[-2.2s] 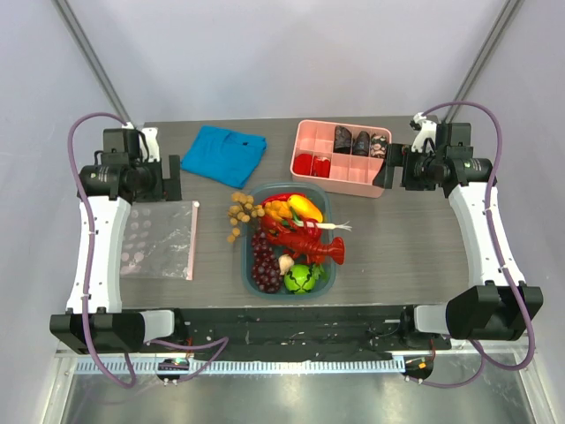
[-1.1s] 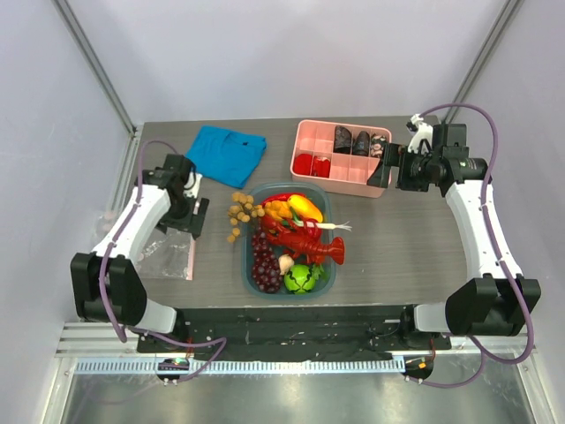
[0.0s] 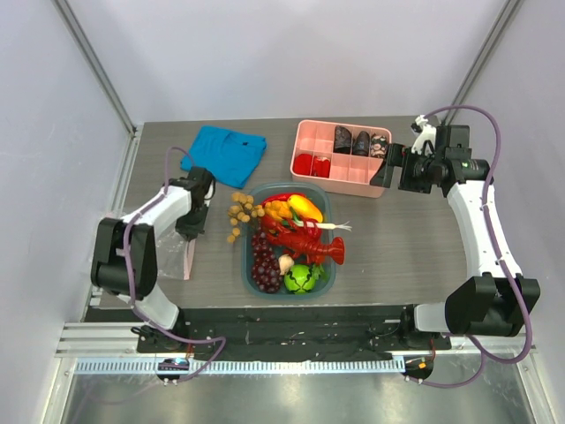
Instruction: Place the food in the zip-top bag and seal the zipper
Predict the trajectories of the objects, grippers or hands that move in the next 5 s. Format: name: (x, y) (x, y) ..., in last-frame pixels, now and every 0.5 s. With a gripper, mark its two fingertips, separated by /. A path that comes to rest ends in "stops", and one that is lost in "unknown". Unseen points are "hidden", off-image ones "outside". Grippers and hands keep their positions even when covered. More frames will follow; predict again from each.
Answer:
clear zip-top bag: (146, 240) (164, 215) (181, 208) (189, 198) (203, 176) (275, 135) (431, 88) (431, 168) (407, 227) (398, 225) (399, 225)
robot's left gripper: (188, 239)/(188, 239) (188, 204)/(189, 204) (197, 198)/(197, 198) (195, 189)/(195, 189) (149, 186)/(150, 186) (154, 143)/(186, 144) (217, 144)/(244, 155) (256, 165)/(279, 183) (255, 217)/(265, 242) (268, 222)/(264, 247) (278, 223)/(272, 243)
robot's right gripper: (372, 182)/(398, 187) (323, 149)/(343, 151) (226, 174)/(244, 173) (206, 187)/(210, 187) (235, 169)/(235, 169) (269, 114)/(269, 114) (465, 110)/(465, 110) (472, 162)/(472, 162) (398, 205)/(398, 205) (388, 205)/(388, 205) (389, 205)/(389, 205)

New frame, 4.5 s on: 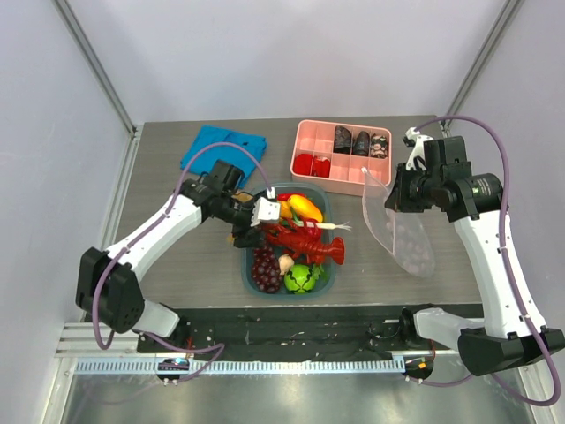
clear zip-top bag: (398, 225) (399, 225) (400, 225) (401, 225) (401, 225) (401, 225) (400, 225) (407, 225) (406, 219) (410, 221) (408, 225)
red toy lobster: (303, 243) (303, 243) (303, 243) (304, 243) (306, 242) (308, 236) (311, 227) (310, 207) (317, 211) (320, 229) (329, 237)
green onion: (316, 224) (316, 224) (316, 224) (316, 224) (316, 225) (313, 226) hidden (298, 243) (279, 260) stops
red toy apple: (309, 231) (309, 231) (309, 231) (309, 231) (308, 234) (307, 235) (306, 236) (305, 238) (300, 247) stops
robot's left gripper: (268, 222)/(264, 247) (278, 223)/(272, 243) (279, 222)/(273, 241) (277, 228)/(275, 235) (279, 228)/(276, 235) (281, 221)/(279, 229) (282, 210)/(279, 219) (275, 194)/(272, 204) (290, 207)/(290, 215) (299, 226)/(302, 232) (308, 234)/(311, 240)
robot's right gripper: (388, 205)/(388, 205) (389, 205)/(389, 205) (389, 206)/(389, 206) (390, 206)/(390, 206) (390, 207)/(390, 207) (390, 207)/(390, 207) (392, 207)/(392, 207) (396, 208)/(396, 208) (395, 209)/(395, 209) (402, 212)/(402, 212) (399, 217)/(399, 217)

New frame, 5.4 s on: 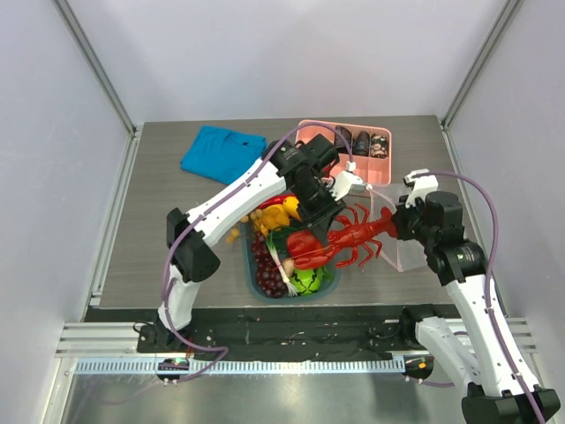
clear zip-top bag: (404, 226) (393, 230) (384, 232) (378, 232) (375, 229) (371, 226) (363, 225) (356, 222) (352, 222) (354, 210) (350, 208)
red toy lobster: (340, 239) (345, 242) (347, 243) (346, 241) (347, 236) (349, 231) (350, 226) (349, 222) (345, 227) (350, 220) (346, 218)
robot's left gripper: (321, 235)/(324, 241) (328, 238)/(332, 243) (330, 240)/(334, 244) (330, 235)/(336, 236) (335, 227)/(342, 228) (340, 216)/(347, 215) (338, 210)/(346, 208) (340, 198)/(347, 196) (348, 193)/(350, 193) (322, 196)/(342, 197) (303, 195)/(320, 197)
robot's right gripper: (394, 218)/(394, 218) (383, 222)/(383, 222) (368, 228)/(368, 228) (363, 224)/(363, 224) (357, 216)/(357, 216) (348, 214)/(348, 214) (342, 209)/(342, 209) (341, 200)/(341, 200) (347, 188)/(347, 188) (355, 174)/(355, 174) (357, 174)/(357, 174)

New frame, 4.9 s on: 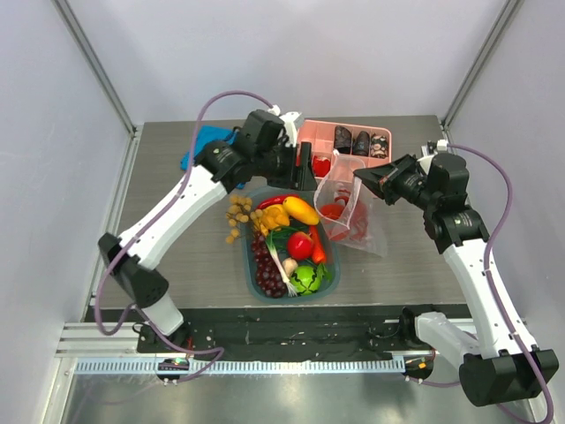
clear zip-top bag: (350, 208) (350, 208) (364, 185) (363, 214) (366, 219) (366, 222) (367, 223) (369, 220) stops
red toy lobster: (347, 218) (345, 219) (355, 204) (358, 230) (366, 235) (370, 237) (372, 237) (374, 233) stops
robot's left gripper: (299, 185)/(317, 188) (327, 200)/(329, 200) (359, 182)/(359, 182) (354, 213)/(354, 214) (357, 198)/(357, 199) (332, 208)/(337, 212) (286, 189)/(296, 208) (304, 205)/(296, 226) (310, 210)/(299, 228) (311, 206)/(299, 223) (312, 213)/(310, 216)
robot's right gripper: (356, 173)/(356, 173) (359, 176)/(359, 176) (378, 161)/(378, 161) (382, 217)/(382, 217) (386, 193)/(386, 193) (385, 205)/(385, 205) stops

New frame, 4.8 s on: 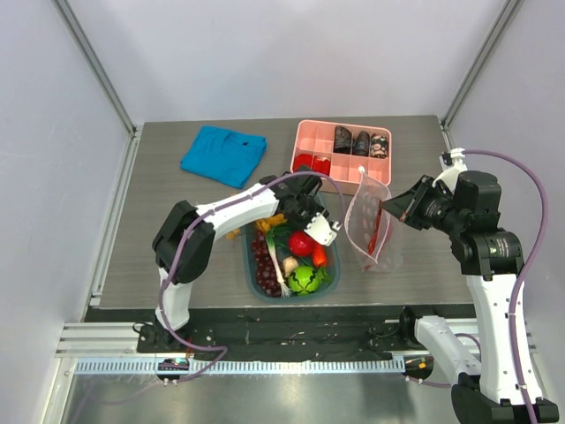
clear zip-top bag: (372, 223) (372, 223) (373, 223) (373, 222) (373, 222) (373, 223) (365, 219) (363, 217) (361, 215) stops
red toy lobster: (377, 232) (377, 232) (378, 231) (378, 231) (378, 232) (378, 233) (368, 232) (364, 233) stops
red toy apple: (302, 243) (302, 243) (302, 243) (302, 243) (303, 242) hidden (347, 203) (355, 202) (362, 200) (367, 198) (368, 197)
robot's left gripper: (311, 213)/(305, 222) (313, 207)/(304, 220) (313, 227)/(291, 252) (313, 236)/(294, 256) (308, 240)/(297, 251) (310, 226)/(297, 241) (349, 192)/(341, 216) (363, 183)/(357, 219) (304, 150)/(312, 184) (313, 198)/(303, 223) (311, 207)/(296, 225)
robot's right gripper: (384, 205)/(384, 205) (385, 205)/(385, 205) (386, 205)/(386, 205) (385, 205)/(385, 205) (384, 207)/(384, 207) (383, 207)/(383, 207) (377, 201)/(377, 201) (377, 194)/(377, 194) (378, 191)/(378, 191) (383, 190)/(383, 190) (384, 188)/(384, 188)

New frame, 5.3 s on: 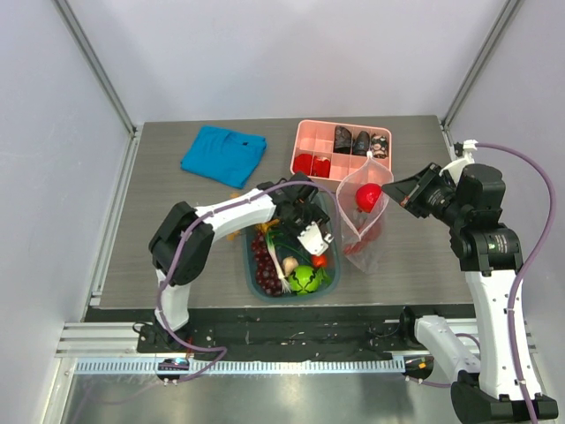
yellow toy mango: hidden hidden (297, 227) (305, 222) (306, 222) (306, 221) (306, 222) (306, 220) (309, 164) (339, 158) (349, 190)
robot's left gripper: (313, 214)/(297, 230) (310, 222)/(301, 231) (308, 209)/(304, 219) (327, 158)/(335, 180) (296, 209)/(316, 210) (290, 213)/(312, 209) (294, 221)/(316, 217) (299, 223)/(316, 219) (298, 162)/(317, 161) (351, 164)/(368, 180) (334, 167)/(360, 194)

